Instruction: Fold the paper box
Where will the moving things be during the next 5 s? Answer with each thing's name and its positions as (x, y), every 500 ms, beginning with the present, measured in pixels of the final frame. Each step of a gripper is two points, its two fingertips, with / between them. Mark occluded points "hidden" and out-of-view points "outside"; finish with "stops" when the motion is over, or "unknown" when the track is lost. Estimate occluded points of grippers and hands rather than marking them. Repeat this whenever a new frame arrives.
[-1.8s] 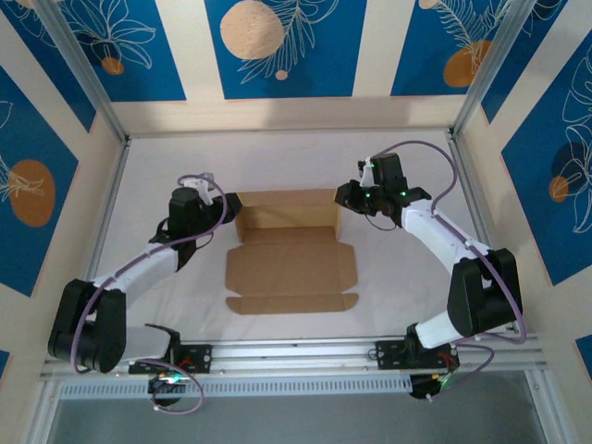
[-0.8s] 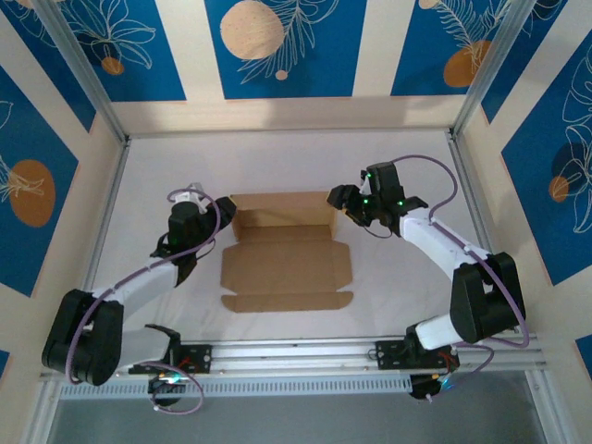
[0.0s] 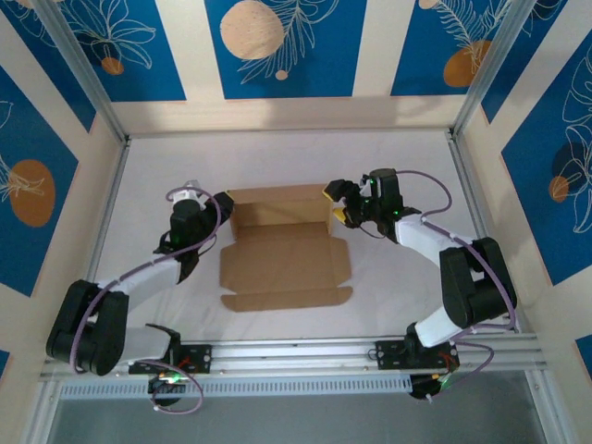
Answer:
brown cardboard box: (283, 245) (277, 242) (281, 245) (286, 248) (290, 249) (300, 218) (305, 198) (304, 199) (302, 205) (286, 225) (264, 237)
robot's left gripper: (228, 199)/(231, 196) (224, 198)/(227, 194) (222, 206)/(229, 198) (211, 215)/(229, 204) (211, 212)/(232, 210) (210, 213)/(231, 211) (216, 214)/(243, 209) (220, 218)/(246, 211) (232, 232)/(258, 225) (253, 194)/(275, 180) (270, 178)/(287, 161)
robot's right gripper: (323, 193)/(332, 211) (317, 194)/(324, 211) (319, 198)/(328, 215) (334, 191)/(353, 202) (280, 217)/(295, 197) (289, 189)/(304, 176) (310, 180)/(325, 178) (308, 114)/(325, 113) (335, 140)/(347, 149) (330, 162)/(339, 177) (289, 205)/(300, 218)

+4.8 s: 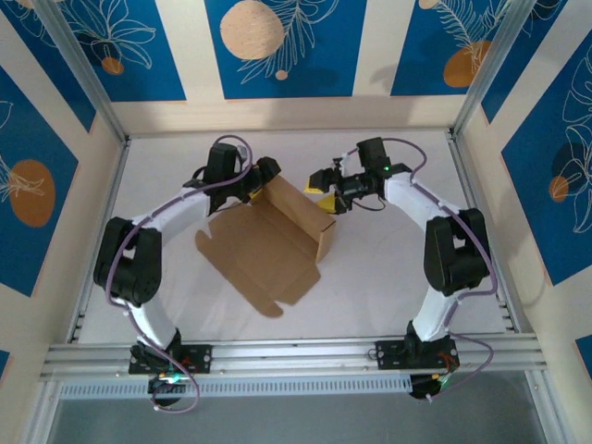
brown cardboard box: (265, 241) (261, 230) (257, 220) (263, 232) (265, 233) (265, 229) (267, 237) stops
robot's left gripper: (261, 187)/(279, 170) (285, 174)/(304, 159) (295, 192)/(320, 193) (309, 247)/(325, 271) (314, 268)/(325, 294) (316, 264)/(330, 295) (316, 269)/(330, 301) (309, 254)/(327, 287) (235, 231)/(268, 242) (198, 260)/(231, 256) (182, 251)/(217, 248)
robot's right gripper: (305, 190)/(316, 204) (266, 214)/(277, 226) (313, 216)/(327, 224) (362, 220)/(380, 227) (352, 223)/(371, 228) (340, 224)/(360, 229) (335, 224)/(357, 229) (340, 205)/(360, 209) (316, 173)/(338, 186) (280, 174)/(301, 199) (277, 171)/(295, 194)

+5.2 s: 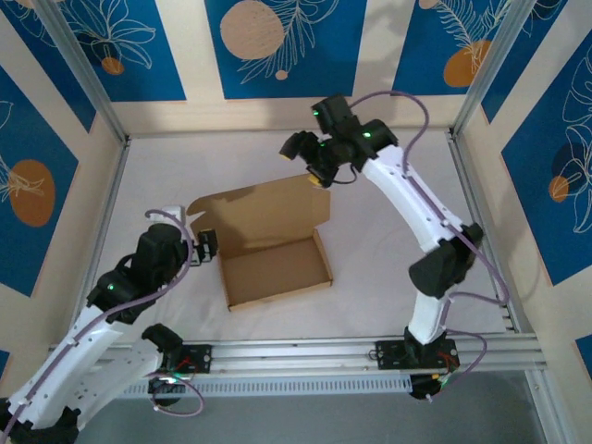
brown cardboard box: (267, 241) (267, 241) (268, 240) (270, 231) (274, 224) (277, 226) (280, 220) (280, 221) (275, 229) (271, 237) (270, 240)
robot's left gripper: (172, 233)/(208, 232) (218, 239)/(242, 245) (260, 295)/(277, 311) (267, 289)/(286, 305) (257, 263)/(277, 277) (243, 222)/(269, 232) (175, 168)/(206, 153) (196, 179)/(216, 158) (205, 194)/(222, 172) (211, 198)/(225, 174) (179, 186)/(199, 164)
robot's right gripper: (286, 157)/(309, 176) (281, 151)/(303, 144) (251, 173)/(271, 160) (256, 178)/(275, 166) (264, 180)/(280, 170) (283, 166)/(304, 160) (350, 146)/(373, 159) (349, 183)/(363, 207) (326, 186)/(339, 211) (315, 191)/(328, 215) (356, 182)/(372, 197)

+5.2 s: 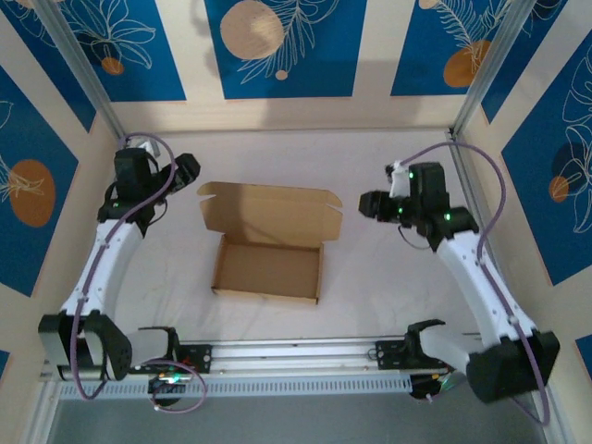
brown cardboard box: (270, 241) (274, 235) (277, 227) (281, 220) (287, 204) (286, 201) (285, 200) (285, 202) (285, 198) (288, 193) (290, 192)
robot's left gripper: (169, 177)/(193, 162) (178, 185)/(203, 180) (184, 191)/(210, 191) (198, 180)/(223, 189) (215, 169)/(232, 185) (216, 154)/(234, 170) (230, 159)/(237, 168) (236, 172)/(236, 172) (235, 175)/(235, 175) stops
robot's right gripper: (360, 202)/(372, 203) (328, 226)/(343, 211) (329, 213)/(332, 211) (333, 193)/(334, 192) (342, 183)/(343, 181) (338, 188)/(340, 185) (337, 188)/(338, 186) (332, 185)/(335, 182) (343, 185)/(357, 175) (347, 187)/(359, 177) (340, 180)/(349, 171)

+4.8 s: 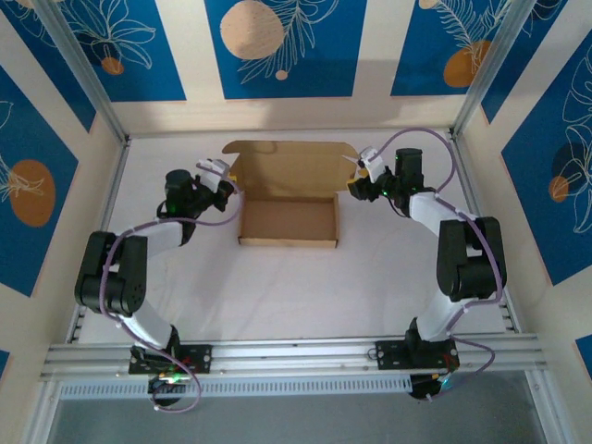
brown cardboard box: (290, 192) (290, 190) (290, 188) (285, 186) (278, 187) (273, 197) (273, 208) (281, 215) (289, 217) (284, 216) (285, 214)
robot's left gripper: (236, 178)/(236, 178) (235, 177)/(235, 177) (235, 178)/(235, 178) (232, 177)/(232, 177) (230, 177)/(230, 177) (228, 187)/(228, 187) (226, 196)/(226, 196) (231, 201)/(231, 201) (231, 203)/(231, 203) (231, 203)/(231, 203) (233, 199)/(233, 199)
robot's right gripper: (347, 183)/(358, 173) (339, 175)/(344, 170) (347, 166)/(358, 156) (339, 169)/(342, 166) (329, 172)/(329, 172) (325, 180)/(325, 179) (321, 197)/(322, 196) (332, 206)/(338, 202) (347, 198)/(354, 190) (340, 199)/(341, 198) (334, 195)/(334, 195)

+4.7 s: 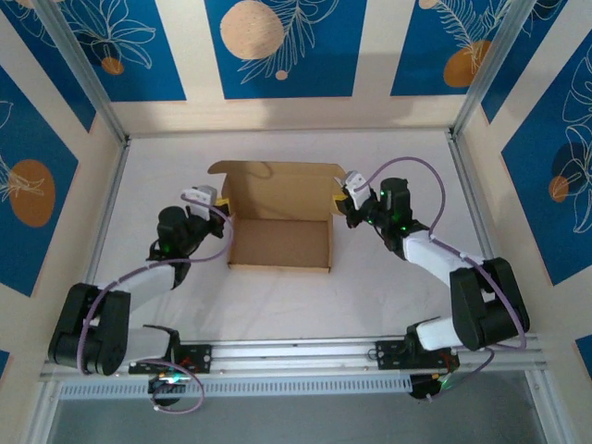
brown cardboard box: (280, 215) (288, 214) (292, 225) (295, 231) (296, 223) (297, 225) (303, 230) (309, 223) (313, 220) (316, 224) (315, 228)
robot's left gripper: (229, 200)/(229, 200) (237, 201)/(237, 201) (239, 212)/(239, 212) (245, 220)/(246, 220) (249, 209)/(249, 209) (250, 210)/(250, 210) (253, 211)/(253, 211) (256, 212)/(256, 212) (259, 213)/(259, 213) stops
robot's right gripper: (335, 197)/(335, 196) (338, 196)/(339, 196) (343, 208)/(344, 208) (346, 213)/(347, 213) (346, 206)/(347, 206) (338, 210)/(351, 211) (353, 210)/(371, 211) (397, 198)/(405, 200) (382, 142)/(402, 156) (353, 175)/(369, 189) (364, 196)/(381, 212)

